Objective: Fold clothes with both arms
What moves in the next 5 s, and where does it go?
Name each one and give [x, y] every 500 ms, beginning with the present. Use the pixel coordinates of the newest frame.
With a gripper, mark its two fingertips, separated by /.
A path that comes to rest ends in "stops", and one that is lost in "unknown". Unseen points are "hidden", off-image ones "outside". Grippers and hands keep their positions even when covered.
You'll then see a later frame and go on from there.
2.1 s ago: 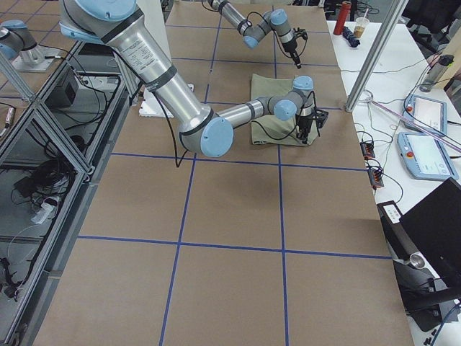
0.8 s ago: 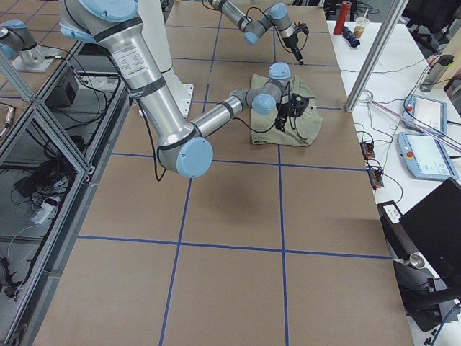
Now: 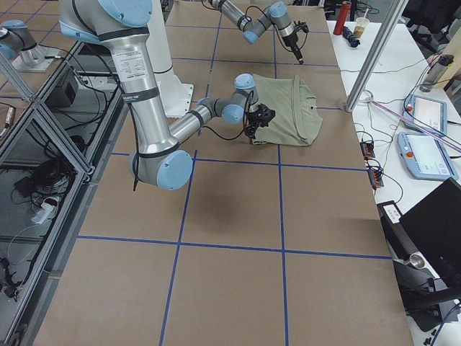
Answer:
olive green shirt: [284, 111] [284, 111] [284, 111] [280, 113] [269, 117] [243, 125] [243, 125] [243, 125] [243, 125] [247, 121] [254, 115]
robot's left gripper: [299, 60]/[301, 64] [298, 59]/[301, 63] [298, 58]/[300, 62] [296, 57]/[299, 61] [293, 55]/[295, 59] [275, 56]/[277, 58] [252, 69]/[255, 72] [243, 81]/[245, 85] [243, 85]/[246, 88] [249, 85]/[249, 85] [268, 77]/[268, 77]
robot's right gripper: [266, 127]/[254, 139] [261, 133]/[250, 144] [258, 137]/[254, 141] [254, 134]/[254, 134] [222, 122]/[222, 122] [185, 121]/[184, 122] [199, 112]/[189, 118] [230, 109]/[218, 120] [236, 110]/[224, 121] stops

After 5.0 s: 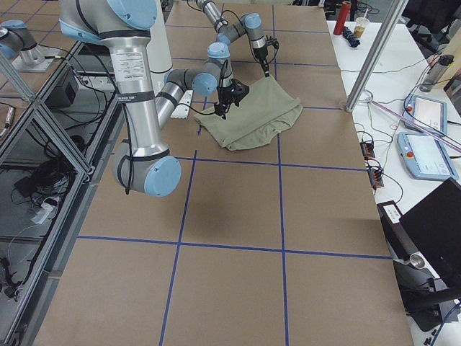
olive green shirt: [254, 115] [263, 111] [273, 107] [277, 105] stops
robot's left gripper: [268, 77]/[268, 77] [304, 78]/[304, 78] [315, 79]/[316, 80] [302, 71]/[305, 74] [292, 63]/[294, 66] [290, 63]/[292, 65] stops
robot's right gripper: [237, 107]/[225, 119] [237, 107]/[225, 118] [239, 106]/[228, 118] [242, 101]/[232, 113] [236, 99]/[236, 111] [234, 104]/[239, 111] [231, 106]/[235, 111] [229, 108]/[234, 112] stops

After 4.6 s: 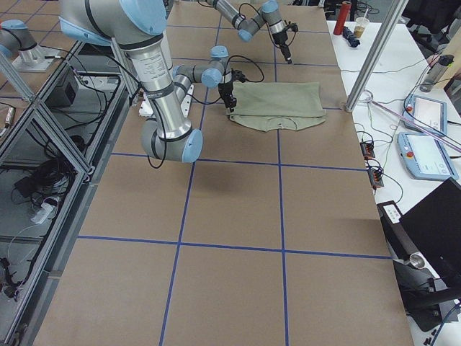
robot's right gripper: [228, 108]/[232, 112] [229, 110]/[231, 112] [232, 113]/[232, 113] [224, 122]/[225, 122] [221, 121]/[222, 123] [233, 115]/[237, 123] [260, 112]/[264, 119] [270, 114]/[275, 122] [277, 122]/[284, 130] [285, 129]/[293, 138] [272, 114]/[274, 125]

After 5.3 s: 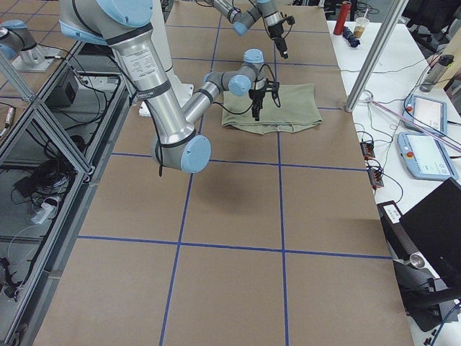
robot's left gripper: [283, 58]/[286, 59] [280, 57]/[283, 58] [280, 56]/[282, 58] [279, 56]/[282, 58] [279, 56]/[282, 58] [279, 56]/[282, 58] [279, 55]/[282, 57] [278, 55]/[281, 56] [260, 63]/[263, 64] [235, 75]/[240, 77] [219, 82]/[223, 85]
robot's right gripper: [260, 109]/[257, 120] [247, 108]/[239, 117] [243, 110]/[232, 119] [238, 114]/[228, 122] [236, 117]/[226, 124] [236, 120]/[227, 126] [233, 124]/[231, 125] [233, 121]/[232, 122] [229, 115]/[228, 116] [221, 114]/[220, 115] [220, 115]/[220, 116]

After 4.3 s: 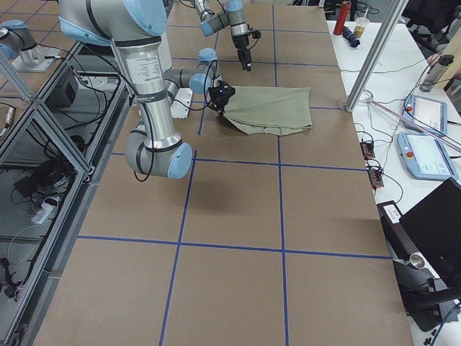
olive green shirt: [267, 110] [267, 110] [266, 110] [265, 110] [264, 110] [263, 109] [252, 106] [245, 103] [250, 104] [255, 106] [259, 107]
robot's left gripper: [244, 72]/[248, 73] [225, 79]/[229, 82] [215, 85]/[219, 88] [215, 87]/[219, 91] [217, 90]/[218, 90] [217, 84]/[217, 84] [212, 70]/[212, 70] [205, 61]/[205, 61] [229, 55]/[229, 55] [258, 60]/[258, 60] [272, 72]/[272, 72]
robot's right gripper: [223, 114]/[222, 115] [221, 115]/[220, 116] [220, 115]/[219, 116] [220, 115]/[219, 116] [220, 115]/[219, 116] [219, 113]/[218, 114] [210, 107]/[209, 108] [203, 103]/[202, 104] [221, 100]/[220, 101] [250, 105]/[250, 105] [265, 112]/[265, 113]

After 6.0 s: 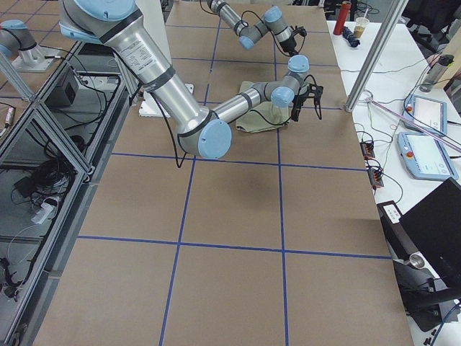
robot's left gripper: [299, 67]/[302, 70] [293, 50]/[293, 53] [286, 33]/[283, 38] [278, 7]/[274, 12] outside/[264, 3] outside stops
robot's right gripper: [300, 107]/[296, 121] [296, 128]/[292, 144] [287, 168]/[287, 188] [263, 206]/[264, 228] [257, 217]/[258, 241] [250, 221]/[251, 245] stops

